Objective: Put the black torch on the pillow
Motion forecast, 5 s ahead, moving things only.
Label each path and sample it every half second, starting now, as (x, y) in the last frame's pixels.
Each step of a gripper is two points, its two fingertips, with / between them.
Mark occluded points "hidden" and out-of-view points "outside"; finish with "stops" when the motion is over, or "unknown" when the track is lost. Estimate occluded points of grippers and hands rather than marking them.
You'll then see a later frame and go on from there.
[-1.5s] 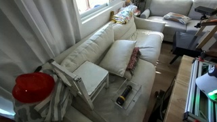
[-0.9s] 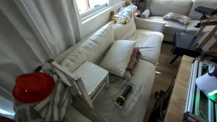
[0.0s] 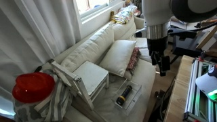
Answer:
gripper: (155, 65)/(163, 75) (153, 68)/(161, 78) (136, 79)/(143, 88) (126, 85)/(133, 94) (126, 86)/(134, 95) (124, 90)/(131, 99) (124, 92)/(129, 100) (122, 93)/(128, 101) (122, 94)/(128, 101) (121, 94)/(127, 101) (123, 94)/(127, 103)

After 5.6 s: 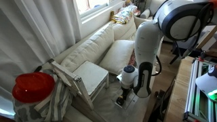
gripper: (124, 90)/(124, 99) (126, 89)/(123, 97) (129, 91)/(125, 98) (133, 93)/(130, 101) (130, 90)/(128, 99) (127, 89)/(123, 96) (127, 92)/(121, 97) (127, 92)/(121, 96) (130, 92)/(122, 95) (129, 93)/(121, 94) (127, 95)/(121, 95)

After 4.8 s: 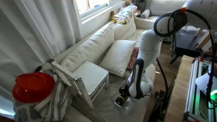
gripper: (128, 95)/(121, 95) (127, 95)/(120, 93) (125, 96)/(120, 94) (125, 96)/(121, 94) (128, 94)/(123, 92) (129, 91)/(124, 89) (129, 92)/(123, 89) (129, 95)/(120, 93) (127, 97)/(121, 96) (128, 98)/(120, 97) (130, 98)/(122, 98)

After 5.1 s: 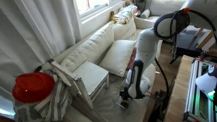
black and yellow torch: (125, 99) (126, 98) (128, 94) (129, 89) (128, 85) (127, 80) (126, 79) (122, 58) (121, 50) (119, 55) (117, 57)
clear plastic box: (126, 96) (126, 95) (126, 93) (126, 92) (126, 91) stops
gripper: (130, 98)/(122, 98) (127, 98)/(122, 98) (128, 95)/(126, 94) (128, 90)/(127, 89) (128, 85)/(127, 85) (124, 79)/(123, 79) (124, 79)/(123, 78) (121, 56)/(120, 56) (119, 49)/(119, 48) (119, 53)/(116, 52) (123, 57)/(116, 54)

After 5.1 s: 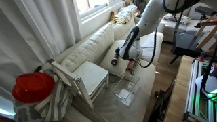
clear plastic box: (126, 89) (126, 89) (126, 89) (126, 89) (126, 89) (126, 89) (126, 89) (127, 89) (127, 88) (127, 88) (126, 84)
gripper: (123, 58)/(116, 54) (124, 59)/(116, 57) (131, 68)/(123, 68) (132, 71)/(124, 71) (137, 71)/(130, 75) (136, 72)/(133, 79) (135, 75)/(132, 81) (135, 78)/(133, 82) (135, 80)/(135, 80) (135, 79)/(135, 79) (137, 76)/(137, 76)

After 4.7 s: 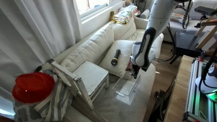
clear plastic box: (127, 87) (126, 82) (124, 77) (115, 71) (107, 66) (105, 65) (99, 65) (93, 67) (90, 70) stops
gripper: (135, 78)/(135, 78) (138, 74)/(138, 75) (135, 68)/(135, 69) (129, 64)/(128, 65) (121, 64)/(120, 64) (119, 64)/(119, 64) (114, 63)/(113, 63) (108, 64)/(108, 64) (105, 66)/(104, 67) (104, 61)/(97, 62) (108, 54)/(98, 57)

